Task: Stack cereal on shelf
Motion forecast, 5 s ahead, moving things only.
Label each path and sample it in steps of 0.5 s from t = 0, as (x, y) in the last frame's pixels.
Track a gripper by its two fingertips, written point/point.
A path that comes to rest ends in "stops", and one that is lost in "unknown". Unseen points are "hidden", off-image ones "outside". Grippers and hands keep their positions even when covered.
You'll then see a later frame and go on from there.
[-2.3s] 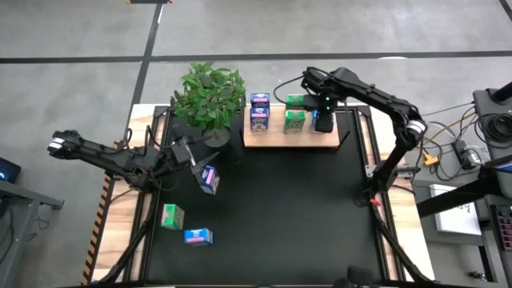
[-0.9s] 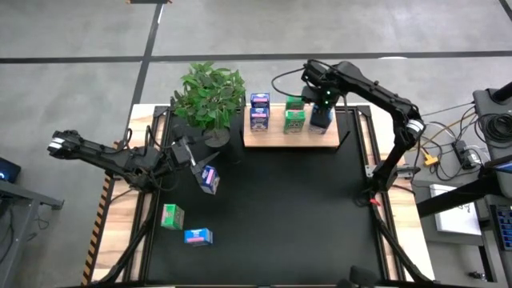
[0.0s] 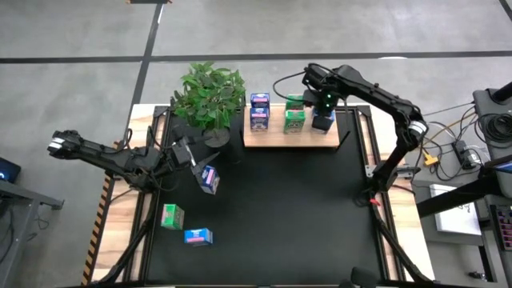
left gripper: (213, 136)/(219, 153) (212, 151)/(216, 169) (209, 172)/(213, 190) (199, 177)/(214, 190) (197, 177)/(214, 190) (197, 177)/(214, 189) (198, 177)/(214, 189) (200, 176)/(214, 189) (202, 177)/(213, 190) stops
right gripper: (311, 119)/(334, 122) (305, 124)/(323, 128) (297, 135)/(305, 138) (294, 152)/(297, 154) (292, 152)/(295, 155) (290, 153)/(293, 156) (289, 155)/(292, 157) (292, 157)/(295, 159) (295, 159)/(297, 161) stops

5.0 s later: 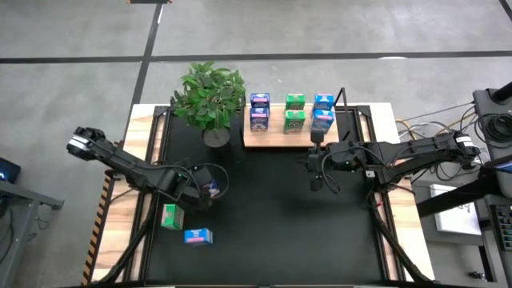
dark blue cereal box: (208, 186) (222, 184) (256, 163) (264, 146) (266, 139) (265, 136) stops
left gripper: (204, 179)/(214, 193) (219, 177)/(228, 190) (251, 156)/(258, 170) (260, 139)/(268, 152) (262, 132)/(270, 145) (261, 129)/(269, 143) (261, 127)/(269, 142) (260, 126)/(270, 146) (266, 146)/(273, 166) (269, 142)/(277, 158) (267, 144)/(274, 160)

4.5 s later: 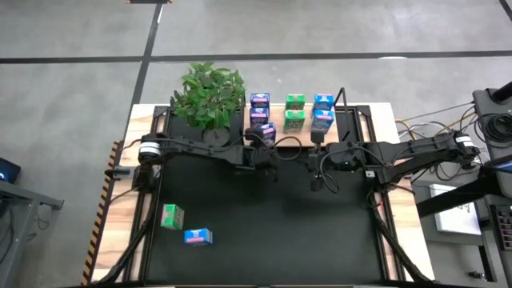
left gripper: (269, 142)/(277, 158) (267, 144)/(274, 160) (255, 154)/(261, 171) (234, 158)/(240, 176) (226, 146)/(234, 164) (224, 146)/(232, 163) (224, 146)/(232, 163) (225, 151)/(232, 169) (222, 174)/(227, 193) (209, 208)/(211, 227) (200, 225)/(199, 245)
right gripper: (294, 160)/(296, 162) (294, 158)/(296, 160) (292, 153)/(293, 156) (283, 143)/(285, 146) (274, 135)/(277, 137) (269, 134)/(272, 136) (268, 134)/(270, 136) (270, 137)/(273, 139) (276, 150)/(279, 152) (279, 167)/(282, 170) (280, 175)/(282, 177)

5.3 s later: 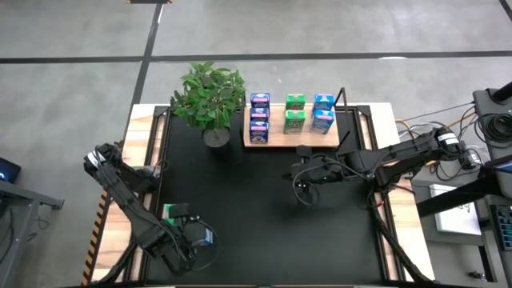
light blue cereal box: (198, 237) (212, 226) (226, 215) (245, 197) (278, 158) (292, 139) (298, 134) (298, 137) (298, 137) (294, 139) (292, 139)
left gripper: (198, 228)/(198, 246) (211, 217)/(211, 234) (225, 207)/(224, 223) (243, 190)/(243, 205) (274, 151)/(276, 166) (287, 133)/(290, 147) (292, 128)/(296, 142) (292, 130)/(296, 145) stops
right gripper: (282, 175)/(284, 178) (286, 173)/(289, 176) (291, 171)/(294, 174) (298, 169)/(300, 172) (309, 168)/(310, 170) stops

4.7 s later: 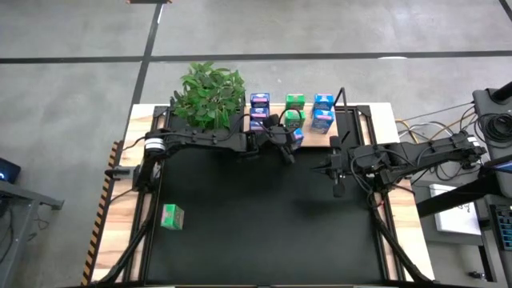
light blue cereal box: (293, 139) (292, 139) (292, 139) (292, 139) (292, 139) (292, 139) (292, 139) (295, 140) (305, 137) (317, 134) (321, 133)
left gripper: (291, 131)/(298, 146) (290, 131)/(297, 146) (290, 131)/(297, 146) (290, 131)/(297, 146) (290, 131)/(297, 146) (290, 131)/(297, 146) (289, 130)/(297, 148) (287, 131)/(295, 150) (280, 136)/(286, 156) (261, 147)/(266, 167) (250, 155)/(254, 175)
right gripper: (312, 167)/(314, 170) (312, 166)/(314, 170) (307, 151)/(309, 161) (303, 135)/(304, 152) (294, 130)/(297, 149) (292, 131)/(294, 148) (292, 132)/(294, 147) (295, 133)/(297, 148) (305, 130)/(307, 145) (318, 127)/(317, 142) (323, 126)/(320, 142)

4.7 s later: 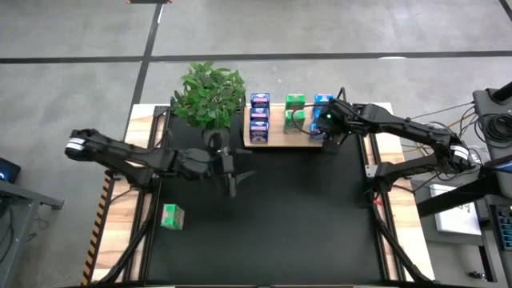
left gripper: (252, 152)/(256, 172) (249, 157)/(252, 176) (246, 161)/(248, 181) (244, 164)/(246, 183) (244, 164)/(245, 183) (243, 165)/(245, 184) (243, 165)/(245, 184) (243, 165)/(245, 184) (243, 165)/(244, 185) (234, 170)/(237, 189) (202, 194)/(203, 213)

